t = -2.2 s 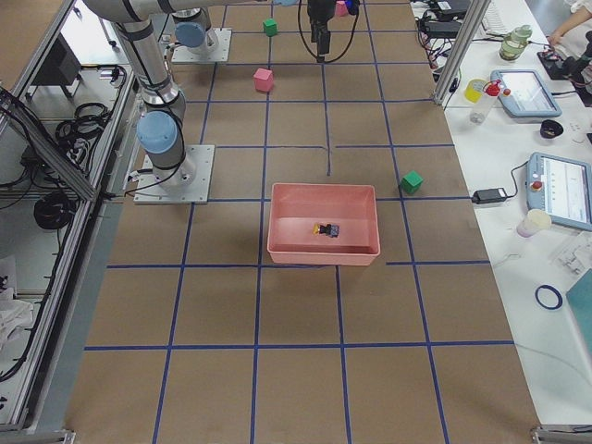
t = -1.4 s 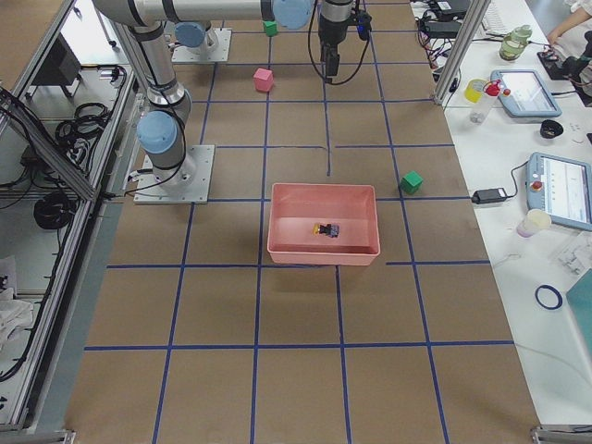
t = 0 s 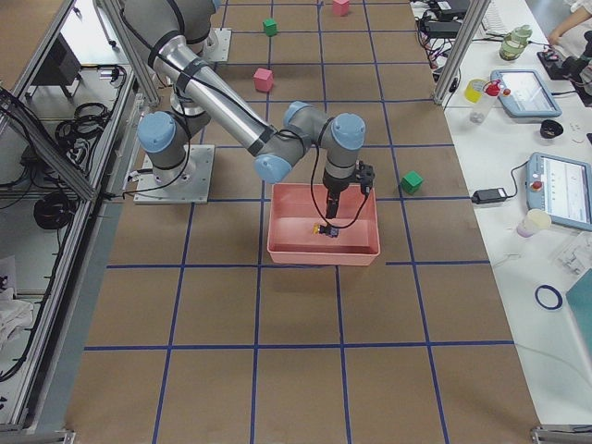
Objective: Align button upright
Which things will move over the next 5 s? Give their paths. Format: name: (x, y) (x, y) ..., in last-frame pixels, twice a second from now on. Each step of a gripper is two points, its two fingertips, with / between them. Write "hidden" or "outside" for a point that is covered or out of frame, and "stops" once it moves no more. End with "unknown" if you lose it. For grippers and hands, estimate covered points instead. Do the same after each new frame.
robot's right gripper: (331, 197)/(328, 220) (332, 205)/(330, 228) (333, 209)/(331, 231) (336, 213)/(334, 235) (338, 209)/(337, 232) (338, 208)/(338, 232) (338, 209)/(339, 232) (335, 209)/(337, 232) (334, 209)/(336, 232) (334, 208)/(336, 231) (338, 205)/(340, 229)

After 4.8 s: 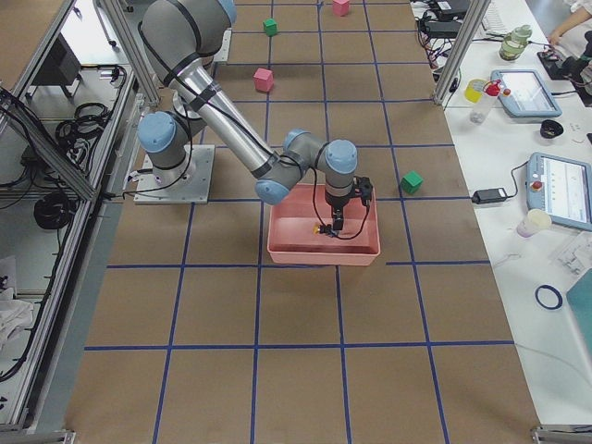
yellow-capped push button: (327, 229) (327, 229) (327, 229) (327, 229) (327, 229) (327, 229) (327, 229) (327, 228) (328, 225) (328, 221) (335, 179)
robot's right gripper: (335, 207)/(337, 230) (340, 204)/(342, 227) (341, 204)/(342, 227) (339, 209)/(342, 232) (334, 216)/(337, 238) (333, 216)/(336, 239) (333, 218)/(335, 240) (334, 221)/(337, 242) (335, 228)/(337, 238) (336, 222)/(338, 231) (345, 180)/(348, 189)

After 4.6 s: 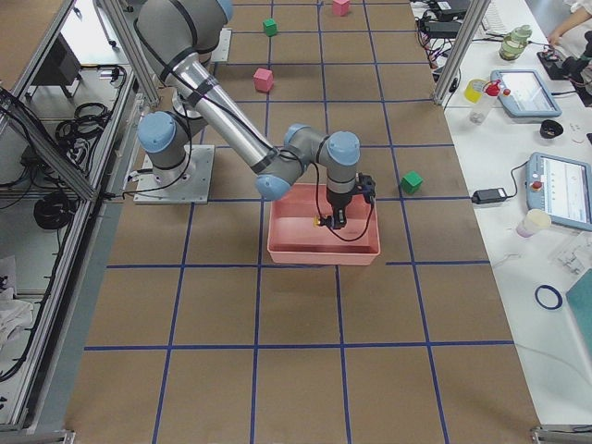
yellow-capped push button: (328, 221) (336, 174) (339, 135) (331, 111) (323, 88) (321, 88) (321, 91) stops
robot's left gripper: outside outside outside outside outside outside outside outside outside (310, 14)/(311, 25) (318, 44)/(322, 53)
robot's right gripper: (336, 219)/(338, 229) (347, 174)/(350, 183) (348, 120)/(351, 128) (335, 87)/(337, 94) (328, 86)/(329, 92) (327, 90)/(328, 96) (328, 85)/(330, 94) (333, 64)/(336, 80) (328, 51)/(331, 68) (317, 45)/(319, 63) (320, 47)/(321, 64)

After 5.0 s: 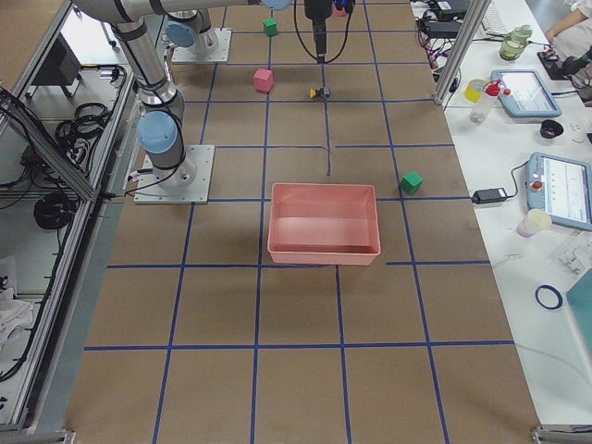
robot's left gripper: (318, 43)/(321, 52) (317, 64)/(320, 73) (313, 78)/(316, 89) (312, 89)/(314, 100) (314, 93)/(317, 103) (312, 97)/(314, 101) (309, 95)/(312, 99) (310, 93)/(316, 95) (313, 86)/(322, 86) (307, 88)/(316, 88) (306, 93)/(315, 93)

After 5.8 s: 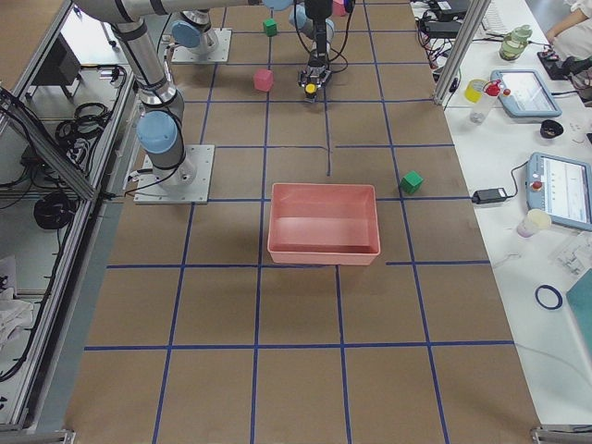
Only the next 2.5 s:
robot's left gripper: (307, 96)/(316, 96) (306, 95)/(319, 96) (309, 88)/(327, 90) (318, 71)/(337, 74) (321, 39)/(336, 45) outside

